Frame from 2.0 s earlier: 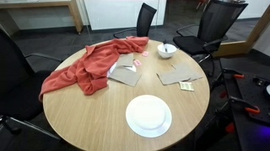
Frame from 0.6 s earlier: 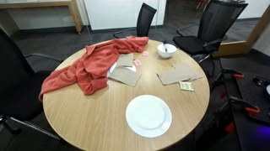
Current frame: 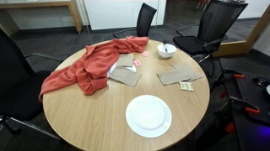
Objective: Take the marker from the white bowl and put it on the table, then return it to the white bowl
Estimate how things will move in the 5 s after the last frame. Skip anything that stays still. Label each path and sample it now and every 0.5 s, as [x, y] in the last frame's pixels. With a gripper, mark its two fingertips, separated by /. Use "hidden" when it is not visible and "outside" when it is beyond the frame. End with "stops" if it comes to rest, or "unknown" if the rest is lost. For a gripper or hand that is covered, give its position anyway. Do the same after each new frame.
gripper: outside [197, 3]/[184, 2] [196, 8]/[183, 7] [195, 13]/[182, 14] [190, 24]/[176, 25] [181, 34]/[168, 36] [176, 41]/[163, 43] [172, 45]/[161, 46] [170, 46]/[161, 47] [167, 48]/[163, 49] [166, 45]/[163, 45]

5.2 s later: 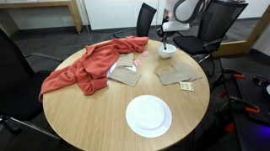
black and grey marker: [164, 43] [159, 40] [156, 46] [158, 62] [160, 78] [161, 82] [160, 85] stops
gripper: [165, 41]/[163, 41] [160, 31]/[157, 32] [153, 41]/[150, 42] [153, 60]/[150, 61] [157, 75]/[155, 76] [159, 80]/[157, 82] [159, 81]/[156, 85] [161, 77]/[154, 86] [159, 74]/[151, 84] [157, 73]/[151, 83] [158, 75]/[153, 85]

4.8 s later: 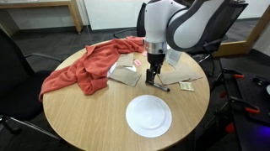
black and grey marker: [158, 86] [158, 85] [158, 85] [156, 76] [151, 63] [151, 49] [153, 36] [157, 36] [162, 36] [166, 39] [168, 41]
gripper: [158, 74]/[152, 84] [158, 76]/[153, 86] [156, 80]/[154, 86] [154, 81]/[153, 83] [148, 63]/[146, 65] [146, 42]/[143, 43] [153, 30]/[151, 30] [159, 29]/[157, 29] [164, 31]/[161, 30] [168, 33]/[165, 33] [170, 35]/[167, 36]

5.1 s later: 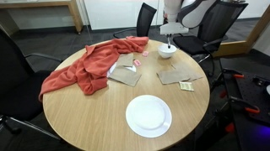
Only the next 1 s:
black and grey marker: [169, 42] [166, 47] [170, 48]
gripper: [170, 36]/[168, 36] [174, 36]/[165, 37] [176, 35]/[162, 36]

